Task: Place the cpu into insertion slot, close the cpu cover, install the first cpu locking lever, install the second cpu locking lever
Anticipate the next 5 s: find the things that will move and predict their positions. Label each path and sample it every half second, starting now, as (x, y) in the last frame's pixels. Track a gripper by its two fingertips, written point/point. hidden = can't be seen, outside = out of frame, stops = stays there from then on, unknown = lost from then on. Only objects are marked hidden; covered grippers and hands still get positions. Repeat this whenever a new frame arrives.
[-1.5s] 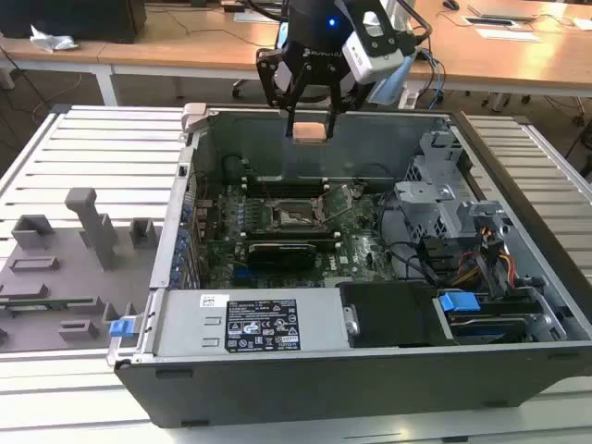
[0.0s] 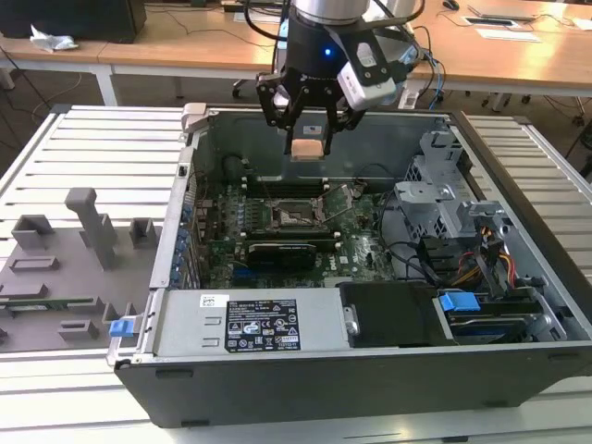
square silver cpu: (307, 150) (306, 156) (306, 163) (305, 166) (306, 168) (306, 170) (306, 170) (306, 171) stops
gripper: (324, 150)/(292, 149) (322, 159)/(291, 158) (321, 168)/(290, 167) (322, 170)/(292, 167) (324, 173)/(293, 167) (324, 175)/(295, 167) (325, 177)/(296, 167) (325, 178)/(297, 167) (325, 180)/(299, 168) stops

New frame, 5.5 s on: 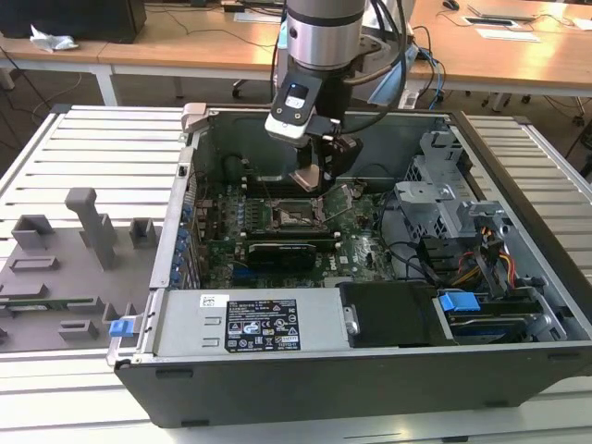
square silver cpu: (306, 178) (307, 180) (308, 183) (308, 187) (307, 191) (305, 196) (303, 198) (302, 201) (301, 203) (299, 205) (296, 208)
gripper: (325, 188)/(306, 171) (324, 192)/(308, 173) (322, 195)/(311, 175) (321, 198)/(312, 178) (319, 205)/(313, 184) (313, 210)/(308, 189) (310, 213)/(305, 193) (308, 215)/(304, 196) (305, 217)/(302, 198) (303, 220)/(300, 200) (300, 220)/(297, 201)

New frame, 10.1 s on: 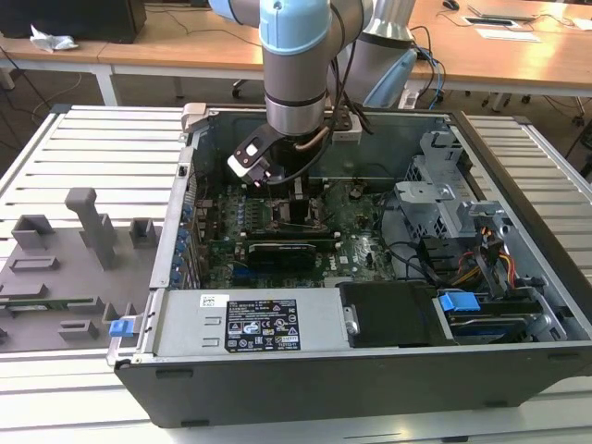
gripper: (298, 224)/(297, 206) (298, 225)/(297, 206) (299, 226)/(296, 204) (299, 223)/(297, 201) (298, 220)/(297, 205) (298, 214)/(298, 211) stops

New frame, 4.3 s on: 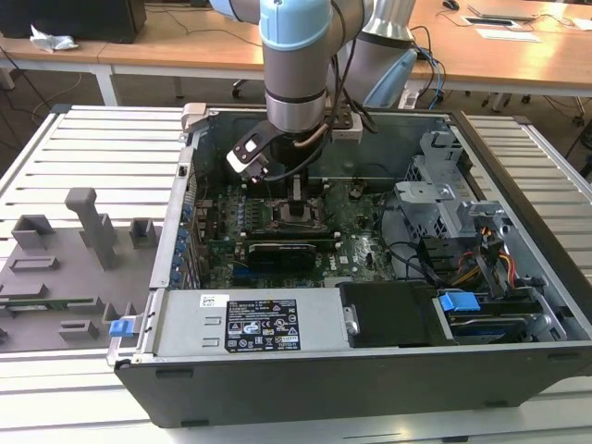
gripper: (298, 214)/(298, 214) (298, 215)/(298, 215) (298, 215)/(298, 215) (298, 213)/(298, 212) (299, 206)/(299, 206) (300, 197)/(300, 197) (301, 190)/(301, 189) (301, 188)/(301, 188) stops

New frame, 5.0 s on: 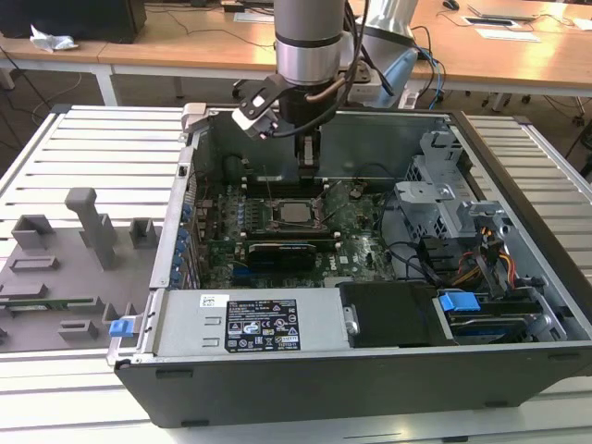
metal cpu cover frame: (336, 203) (336, 203) (336, 203) (336, 203) (335, 202) (334, 201) (332, 200) (330, 199) (325, 198) (320, 197) (308, 205)
gripper: (305, 188)/(305, 188) (325, 188)/(325, 187) (342, 188)/(342, 187) (351, 188)/(351, 187) (355, 189)/(355, 189) (356, 193)/(356, 192) (356, 195)/(356, 195) (349, 196)/(349, 195) (342, 196)/(342, 195) (337, 196)/(337, 196) (327, 196)/(327, 196)

